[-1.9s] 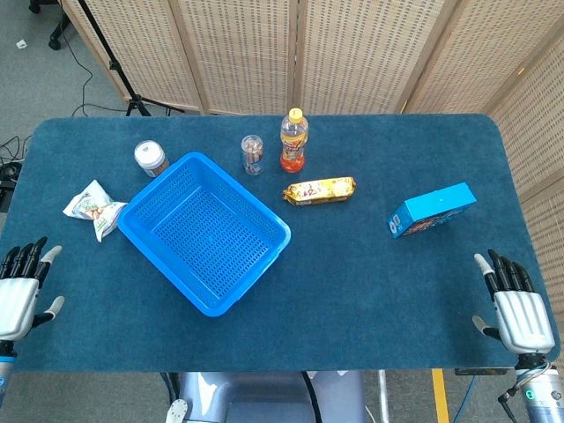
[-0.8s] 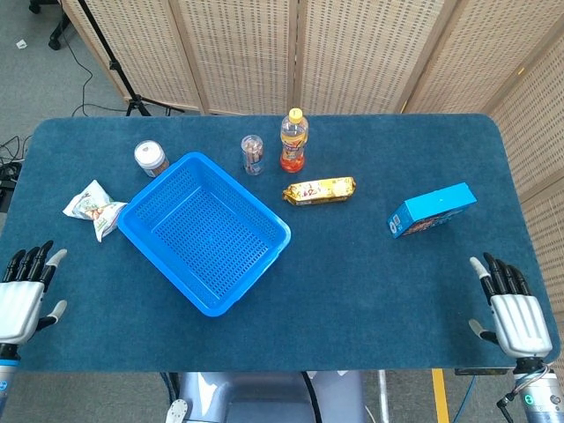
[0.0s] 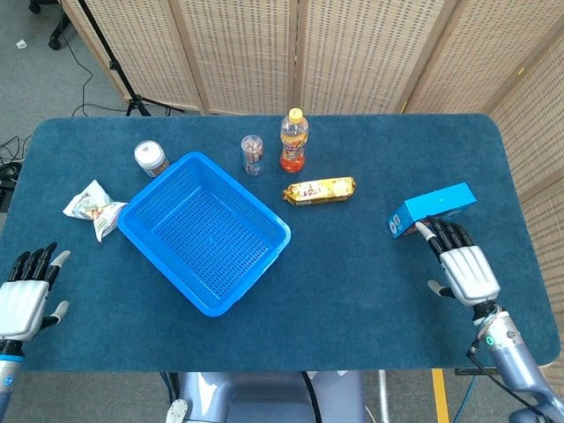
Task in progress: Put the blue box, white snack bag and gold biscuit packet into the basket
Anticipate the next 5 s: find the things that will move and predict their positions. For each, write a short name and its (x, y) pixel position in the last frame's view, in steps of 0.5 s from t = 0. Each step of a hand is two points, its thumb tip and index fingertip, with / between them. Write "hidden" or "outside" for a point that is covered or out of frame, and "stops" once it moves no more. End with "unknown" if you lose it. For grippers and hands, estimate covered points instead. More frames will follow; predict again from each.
blue box: (432, 211) (432, 211) (432, 211) (432, 211) (432, 211) (424, 223) (412, 226) (398, 222) (362, 210) (328, 203) (288, 215)
left robot hand: (67, 302)/(69, 251) (65, 301)/(68, 252) (67, 302)/(70, 253) (72, 304)/(77, 256) (75, 306)/(80, 258) (79, 307)/(86, 258) (83, 309)/(90, 261) (89, 315)/(99, 266) (93, 318)/(104, 269) stops
right robot hand: (429, 281)/(417, 223) (406, 244)/(388, 189) (417, 236)/(398, 182) (428, 229)/(410, 176) (434, 228)/(422, 190) (427, 239)/(415, 203) (413, 242)/(399, 204) (402, 242)/(385, 202) (367, 230)/(349, 192) (330, 226)/(310, 184) (289, 238)/(267, 196)

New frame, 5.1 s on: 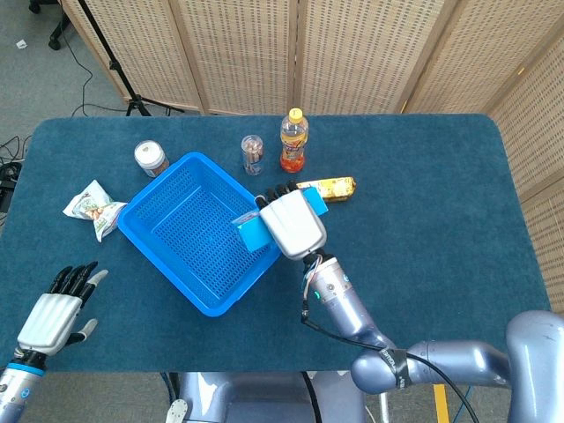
blue box: (280, 219) (268, 233) (255, 246) (223, 260) stops
left robot hand: (96, 320)/(107, 271) (96, 321)/(107, 271) (95, 320)/(107, 271) (93, 319)/(104, 270) (95, 319)/(106, 271) (97, 319)/(108, 271) (101, 316)/(111, 268) (94, 287)/(104, 238) (78, 251)/(91, 204) (77, 234)/(93, 189) (83, 231)/(98, 192)
right robot hand: (280, 241)/(258, 199) (267, 256)/(245, 215) (270, 258)/(249, 217) (281, 246)/(262, 198) (352, 251)/(330, 200) (416, 293)/(408, 242) (451, 313)/(450, 262) (457, 312)/(459, 261) (458, 312)/(462, 261) (464, 309)/(467, 258) (467, 309)/(470, 259)

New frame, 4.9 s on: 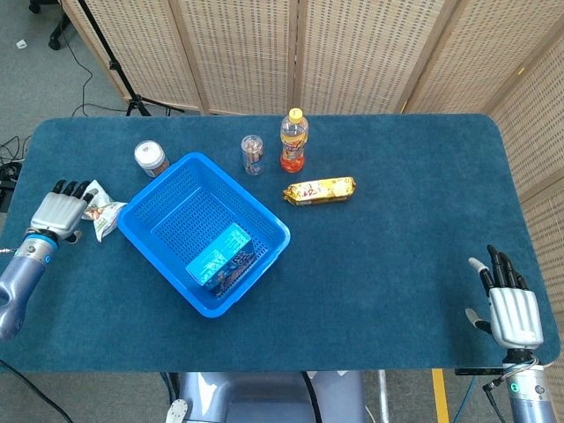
white snack bag: (95, 210) (97, 216) (94, 214) (82, 203) (79, 192) (142, 207) (173, 219) (185, 237) (187, 241) stops
left robot hand: (80, 232)/(96, 190) (93, 230)/(103, 198) (94, 226)/(104, 198) (83, 219)/(93, 185) (76, 210)/(87, 174) (137, 227)/(150, 192) (165, 238)/(179, 203) (163, 243)/(182, 199) (137, 270)/(148, 219) (109, 290)/(115, 239) (102, 291)/(106, 240)
right robot hand: (467, 309)/(470, 259) (467, 310)/(470, 260) (469, 310)/(473, 259) (472, 309)/(478, 258) (474, 308)/(481, 257) (476, 308)/(484, 256) (478, 307)/(487, 256) (478, 307)/(488, 256) (475, 308)/(482, 256) (464, 308)/(467, 258) (421, 278)/(413, 231)

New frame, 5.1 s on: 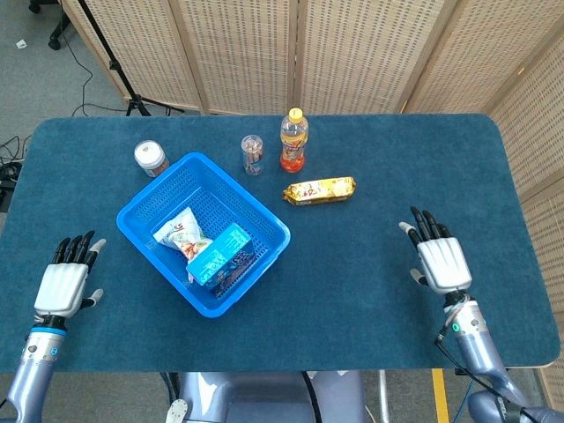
gold biscuit packet: (319, 190) (319, 190) (319, 190) (319, 190) (319, 190) (323, 195) (329, 199) (333, 196) (325, 192) (303, 197) (261, 213)
left robot hand: (101, 290)/(105, 240) (98, 287)/(98, 237) (100, 288)/(100, 239) (102, 289)/(102, 241) (104, 291)/(105, 242) (106, 291)/(108, 243) (107, 292)/(110, 244) (109, 291)/(111, 242) (111, 290)/(114, 242) (114, 293)/(118, 244) (115, 295)/(119, 246)
right robot hand: (412, 271)/(400, 224) (366, 232)/(352, 189) (342, 219)/(326, 177) (333, 217)/(317, 176) (331, 218)/(316, 178) (334, 217)/(320, 182) (337, 216)/(325, 184) (340, 211)/(329, 180) (333, 210)/(320, 176) (315, 221)/(294, 182) (269, 236)/(248, 197)

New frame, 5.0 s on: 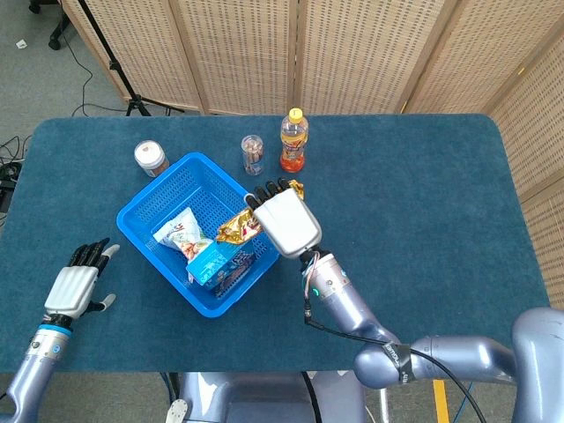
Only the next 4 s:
gold biscuit packet: (261, 213) (226, 235) (220, 236) (217, 239) (211, 235) (209, 231) stops
left robot hand: (115, 295)/(119, 246) (113, 294)/(117, 245) (113, 294)/(116, 245) (112, 294)/(116, 245) (112, 294)/(116, 245) (112, 294)/(116, 245) (107, 291)/(109, 241) stops
right robot hand: (269, 236)/(248, 197) (236, 256)/(216, 220) (229, 259)/(208, 223) (224, 263)/(203, 229) (222, 264)/(189, 220) (227, 260)/(191, 212) (264, 236)/(235, 185) (358, 246)/(335, 192) (431, 287)/(424, 229)

